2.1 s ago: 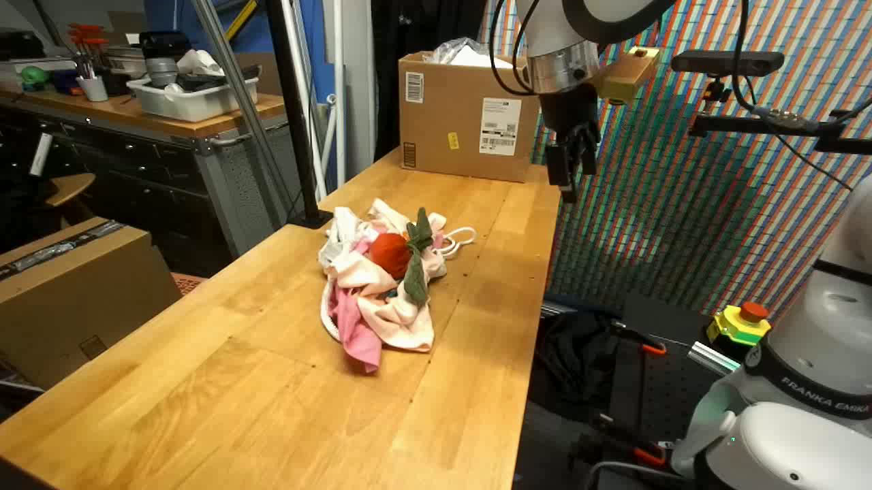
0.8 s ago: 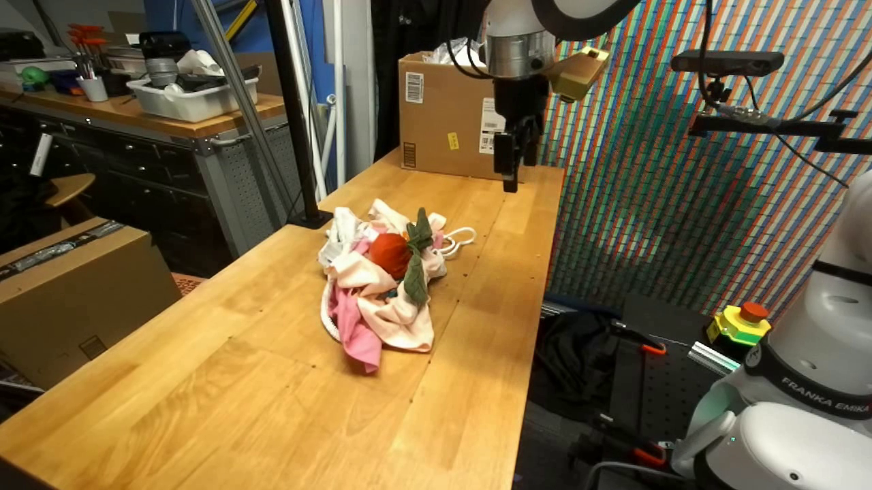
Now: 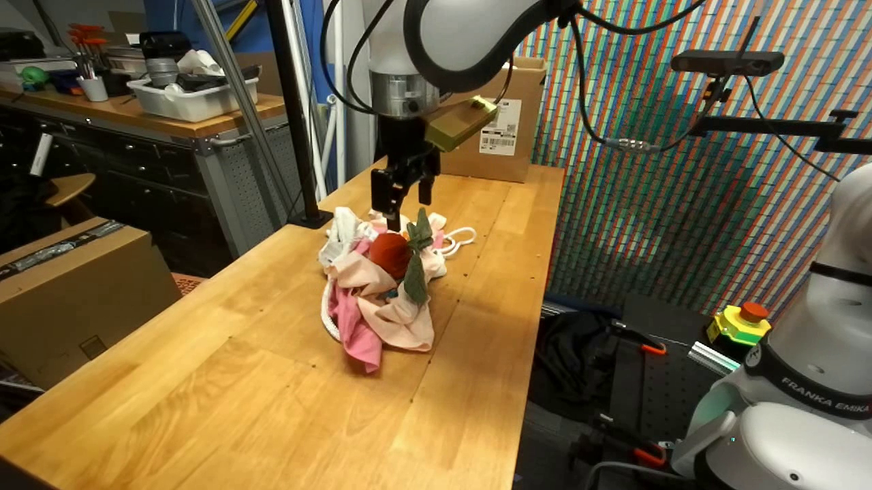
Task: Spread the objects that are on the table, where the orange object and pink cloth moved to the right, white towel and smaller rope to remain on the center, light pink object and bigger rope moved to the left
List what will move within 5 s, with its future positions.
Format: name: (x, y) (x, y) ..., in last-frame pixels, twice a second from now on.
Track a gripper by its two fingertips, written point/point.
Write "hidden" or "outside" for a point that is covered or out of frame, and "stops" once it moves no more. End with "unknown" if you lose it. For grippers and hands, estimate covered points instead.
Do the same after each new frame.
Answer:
orange plush vegetable with green leaves: (403, 255) (403, 255) (405, 256) (406, 257) (412, 260) (419, 259) (427, 255) (437, 231) (458, 181) (488, 159) (513, 157)
light pink printed shirt: (388, 283) (388, 283) (388, 283) (388, 283) (391, 283) (397, 282) (404, 279) (412, 273) stops
pink cloth: (368, 297) (368, 297) (368, 297) (368, 297) (371, 296) (376, 294) (382, 290) (391, 285) stops
thick white rope: (362, 294) (362, 294) (362, 294) (362, 294) (365, 294) (370, 293) (376, 292) (382, 291) stops
gripper: (424, 202)/(397, 227) (402, 229)/(366, 253) (399, 230)/(362, 251) (411, 228)/(374, 250) (420, 232)/(384, 255) (416, 241)/(397, 253) (415, 244)/(412, 246) (425, 215)/(421, 217) (448, 159)/(445, 160) (482, 136)/(479, 136) (517, 137)/(514, 137)

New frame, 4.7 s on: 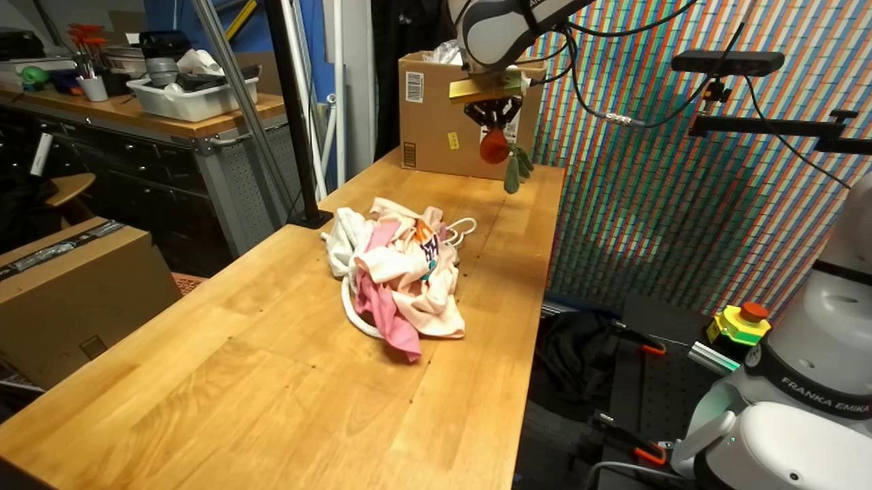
orange plush vegetable with green leaves: (505, 157) (520, 158) (519, 167) (518, 178) stops
gripper: (500, 135)/(497, 135) (521, 138)/(518, 138) (519, 139)/(513, 138) (517, 136)/(495, 133) (472, 142)/(437, 143) (439, 175)/(398, 184) (441, 207)/(404, 225) (446, 224)/(419, 249) (450, 237)/(437, 261) (452, 247)/(449, 255) (452, 229)/(451, 230)

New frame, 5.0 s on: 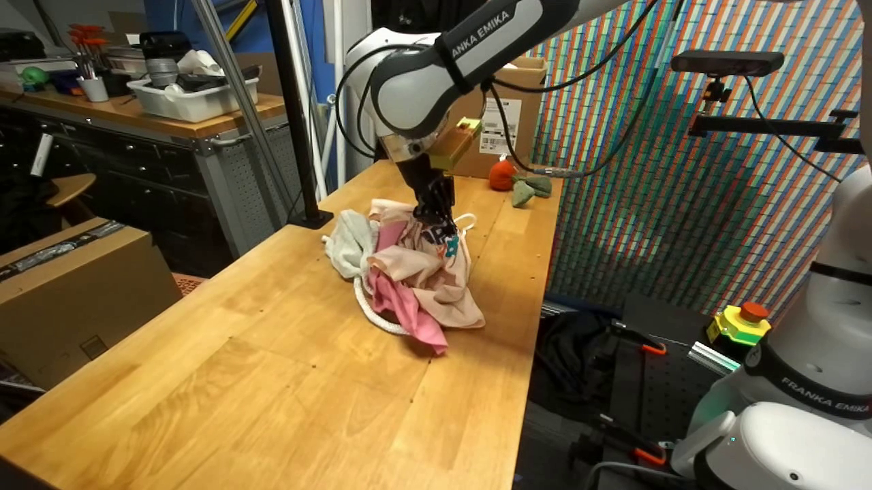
light pink printed shirt: (428, 267) (427, 219) (426, 147) (395, 149) (364, 152) (311, 195) (247, 255) (192, 296) (170, 325) (177, 351) (175, 362)
gripper: (452, 229)/(451, 230) (445, 156)/(443, 157) (443, 75)/(441, 76) (432, 16)/(429, 17) (384, 42)/(381, 43) (304, 104)/(301, 106) (228, 172)/(224, 174) (167, 197)/(161, 199) (132, 215)/(126, 216) (155, 238)/(118, 242) (247, 213)/(172, 230)

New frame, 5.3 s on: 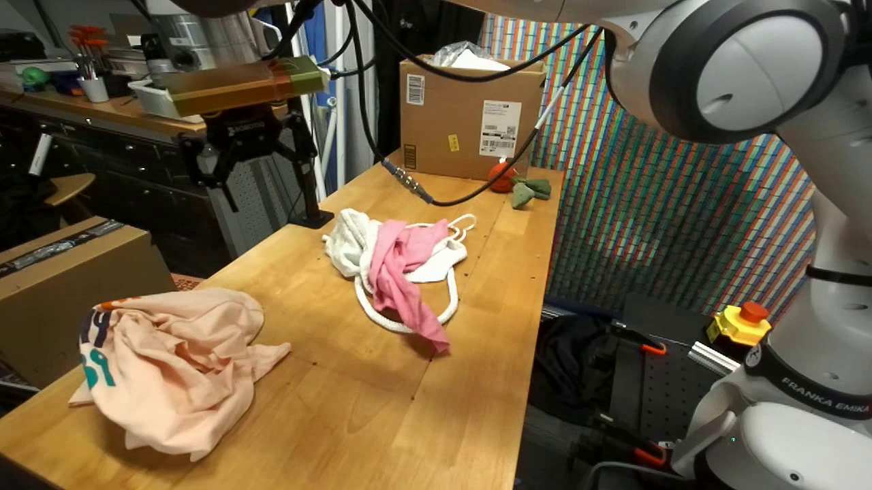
white towel: (390, 249) (390, 249) (390, 249) (390, 249) (390, 249) (389, 249) (388, 249) (366, 236) (347, 217) (332, 195) (339, 174)
pink cloth: (406, 278) (406, 278) (406, 278) (406, 278) (406, 278) (406, 278) (405, 278) (378, 266) (362, 258) (353, 254) (355, 253)
thick white rope: (395, 289) (395, 289) (395, 289) (395, 289) (395, 289) (395, 289) (395, 289) (373, 280) (359, 274) (351, 270) (350, 270)
thin white rope: (435, 231) (435, 231) (435, 231) (435, 231) (435, 231) (435, 231) (435, 231) (414, 227) (398, 224) (385, 221) (379, 220)
gripper: (302, 188)/(240, 207) (352, 185)/(312, 208) (370, 200)/(340, 227) (371, 209)/(344, 236) (378, 215)/(352, 242) (374, 216)/(351, 239) (356, 221)/(347, 229) (332, 204)/(329, 205) (317, 173)/(313, 174) (318, 140)/(315, 140) (340, 118)/(336, 117)

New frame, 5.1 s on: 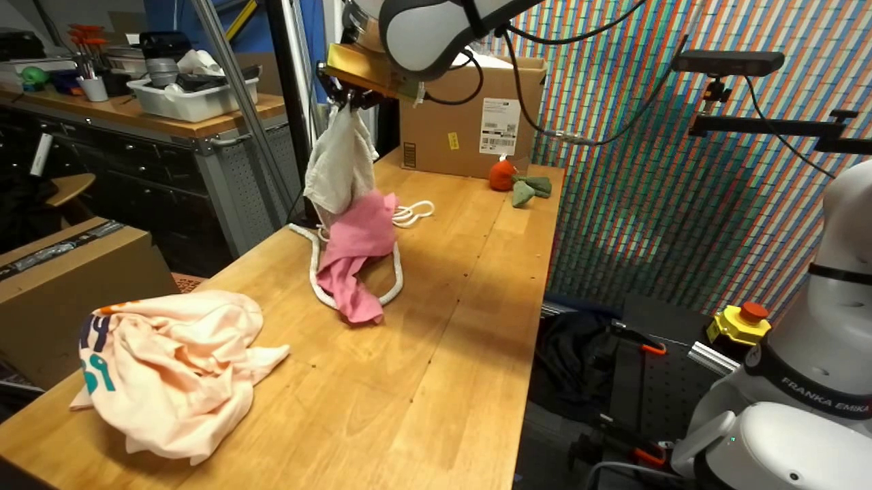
white towel: (341, 171) (364, 148) (395, 120) (425, 106) (444, 123) (472, 150) (500, 177) (505, 197) (509, 216) (505, 229) (500, 236)
gripper: (344, 116)/(341, 114) (377, 99)/(373, 97) (406, 44)/(402, 42) (432, 15)/(429, 13) (450, 57)/(446, 55) (482, 84)/(478, 84) (506, 110)/(502, 110) (509, 137)/(505, 137) (510, 158)/(507, 158) (506, 185)/(503, 186) (514, 188)/(496, 193)

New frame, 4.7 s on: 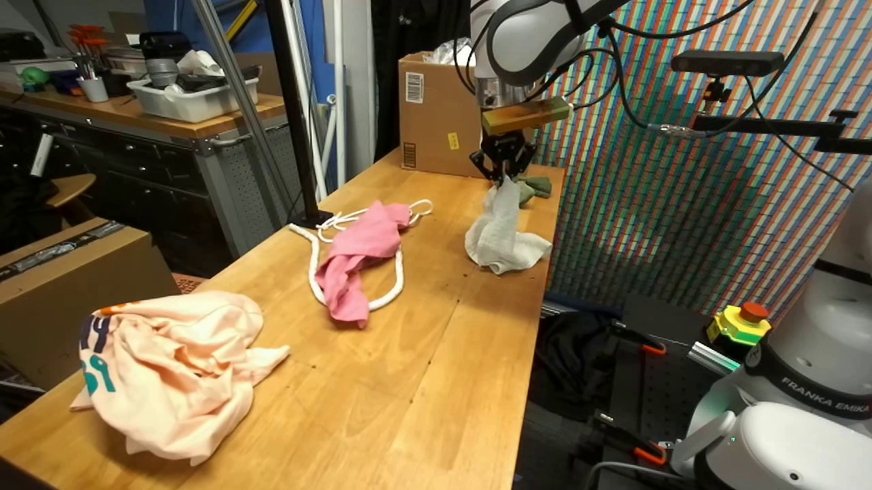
gripper: (508, 192)/(502, 193) (511, 174)/(483, 183) (464, 145)/(427, 162) (424, 146)/(396, 169) (391, 165)/(376, 191) (381, 187)/(370, 214) (375, 206)/(366, 234) (372, 218)/(364, 246) (368, 226)/(362, 253) (369, 233)/(363, 259) (372, 242)/(366, 265)

